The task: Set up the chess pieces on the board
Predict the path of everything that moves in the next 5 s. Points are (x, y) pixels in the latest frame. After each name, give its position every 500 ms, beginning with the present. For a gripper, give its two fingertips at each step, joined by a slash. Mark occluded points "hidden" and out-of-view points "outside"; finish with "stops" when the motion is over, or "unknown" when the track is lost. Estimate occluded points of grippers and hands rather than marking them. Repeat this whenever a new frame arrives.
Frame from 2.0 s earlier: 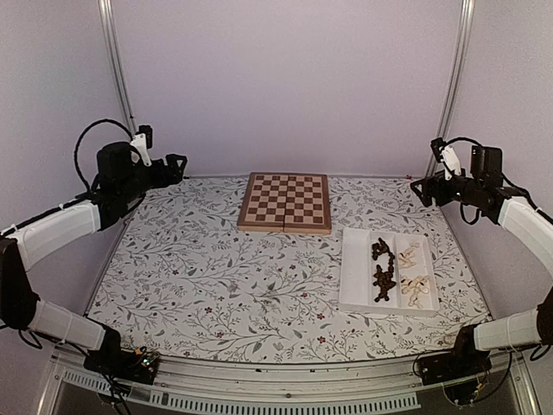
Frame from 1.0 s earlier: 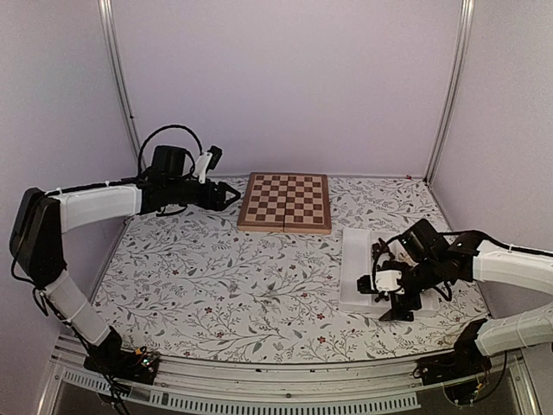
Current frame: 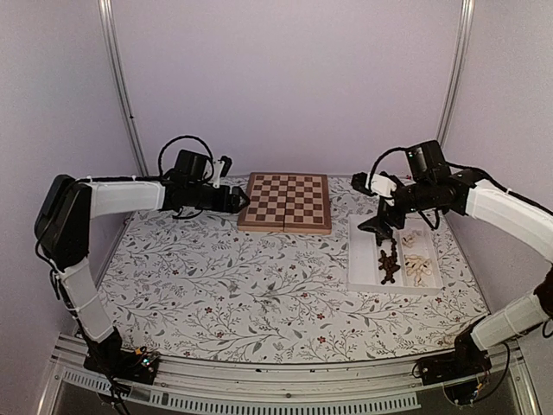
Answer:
wooden chessboard: (285, 202) (285, 202) (283, 206) (280, 214) (272, 229) (263, 241) (258, 248) (262, 251) (271, 259) (275, 262) (278, 264)
robot's left gripper: (227, 201)/(249, 202) (233, 200)/(255, 197) (237, 208)/(257, 205) (239, 221)/(257, 217) (242, 271)/(261, 273) (218, 221)/(246, 226) (201, 207)/(228, 207) (207, 227)/(230, 226) (217, 269)/(239, 271) (208, 253)/(232, 258) (208, 146)/(239, 153)
robot's right gripper: (360, 228)/(367, 194) (324, 211)/(342, 196) (319, 218)/(339, 211) (313, 221)/(329, 214) (308, 234)/(318, 221) (299, 245)/(307, 229) (305, 225)/(312, 206) (315, 235)/(319, 215) (316, 237)/(318, 216) (315, 241)/(316, 221) (357, 208)/(365, 194)

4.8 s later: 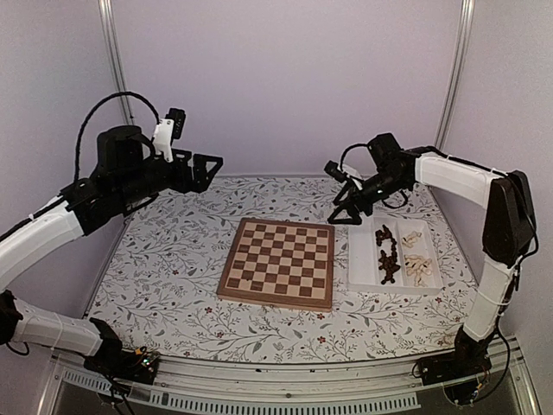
robot's left gripper: (192, 157)/(223, 163) (240, 160)/(271, 171) (233, 162)/(260, 174) (242, 172)/(267, 185) (245, 179)/(270, 193) (246, 180)/(270, 194) (247, 182)/(272, 197) (248, 185)/(272, 200) (249, 186)/(274, 201) (251, 187)/(275, 203) (252, 189)/(276, 204)
robot's right gripper: (331, 221)/(337, 203) (404, 214)/(413, 209) (393, 235)/(398, 231) (385, 248)/(389, 245) (382, 254)/(386, 251) (383, 257)/(386, 255) (384, 261)/(385, 260) (388, 256)/(392, 254) (386, 267)/(391, 264) (383, 265)/(386, 264) (385, 256)/(386, 255)

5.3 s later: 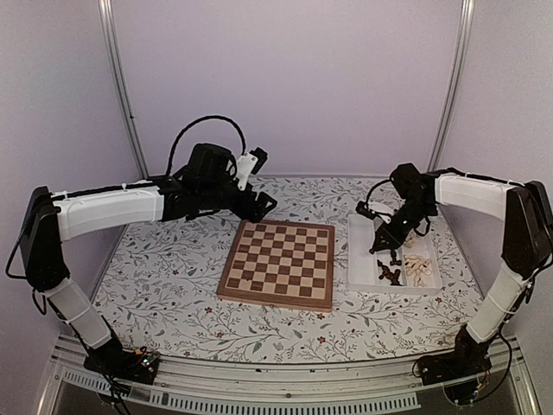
dark chess pawn: (372, 251) (324, 261) (319, 274) (319, 278) stops
robot's left gripper: (252, 189)/(276, 205) (235, 181)/(264, 195) (231, 175)/(260, 188) (230, 175)/(259, 188) (230, 175)/(259, 188) (231, 175)/(260, 188) (232, 176)/(261, 189) (235, 177)/(263, 190) (235, 177)/(263, 190) (236, 177)/(263, 190) (248, 184)/(272, 196)
robot's right gripper: (375, 248)/(377, 246) (326, 258)/(326, 255) (320, 271)/(320, 267) (322, 278)/(322, 275) (321, 280)/(321, 274) (320, 283)/(320, 272) (351, 243)/(355, 233) (379, 264)/(382, 259) (383, 269)/(386, 264) (383, 272)/(387, 266) (387, 266)/(389, 263)

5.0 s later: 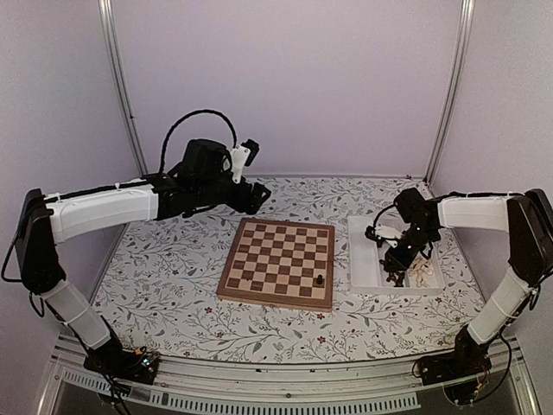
taller dark chess piece: (387, 269) (375, 238) (374, 239) (373, 239) (378, 239) (379, 238) (379, 236) (377, 227) (377, 226) (361, 228) (329, 222)
small dark chess piece: (382, 262) (382, 253) (382, 252) (382, 252) hidden hidden (395, 262) (392, 259) (387, 253) stops
robot's left gripper: (245, 182)/(270, 195) (305, 214)/(318, 219) (355, 226)/(366, 229) (366, 234)/(374, 236) (375, 238)/(376, 238) (388, 245)/(389, 245) (377, 250)/(379, 249) (365, 208)/(367, 208) (370, 219)/(371, 219) (372, 228)/(374, 227) (328, 216)/(330, 217)
robot's right gripper: (387, 268)/(389, 265) (377, 245)/(379, 241) (372, 249)/(373, 245) (372, 249)/(373, 245) (378, 248)/(380, 243) (396, 265)/(401, 256) (399, 257)/(401, 254) (390, 267)/(398, 255) (385, 249)/(392, 235) (385, 245)/(386, 241) (385, 248)/(386, 246)

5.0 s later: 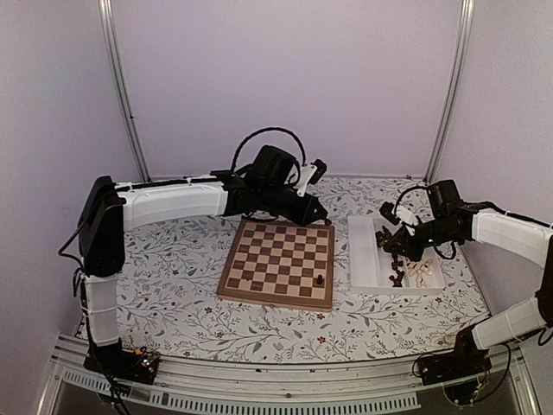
taller dark chess piece: (327, 221) (297, 254) (286, 280) (280, 284) (278, 283) (278, 283) (278, 283) (282, 285) (289, 286) stops
robot's left gripper: (323, 215)/(325, 216) (291, 258)/(293, 259) (284, 275)/(286, 277) (278, 277)/(284, 284) (275, 259)/(289, 271) (275, 259)/(287, 267) (274, 270)/(284, 278) (277, 281)/(281, 284) (287, 282)/(290, 285) (293, 284)/(297, 288) (290, 284)/(297, 291)

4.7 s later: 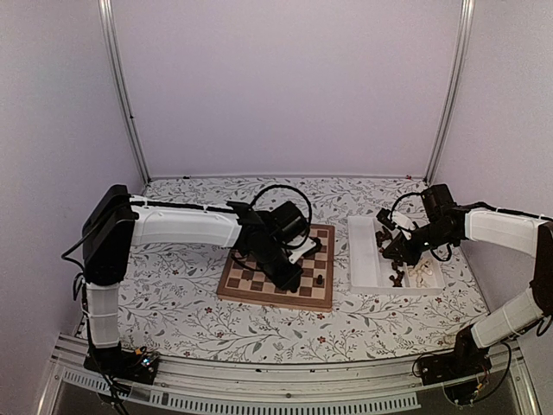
small dark chess piece: (385, 254) (385, 254) (356, 216) (340, 217) (337, 224) (338, 227) (337, 214) (337, 199) stops
robot's left gripper: (292, 285)/(297, 289) (287, 279)/(299, 292) (295, 219)/(308, 227) (321, 217)/(328, 219) (330, 224)/(336, 224) (335, 227)/(339, 227) (328, 219)/(330, 220) (329, 197)/(331, 197) (330, 196)/(331, 197) (330, 194)/(332, 195) (327, 198)/(334, 199)
robot's right gripper: (384, 254)/(386, 252) (384, 255)/(386, 253) (361, 215)/(361, 213) (342, 225)/(342, 222) (339, 229)/(339, 226) (339, 231)/(339, 228) (371, 182)/(373, 173) (347, 190)/(343, 192) (340, 193)/(337, 195) (338, 193)/(336, 194) (335, 194)/(334, 194)

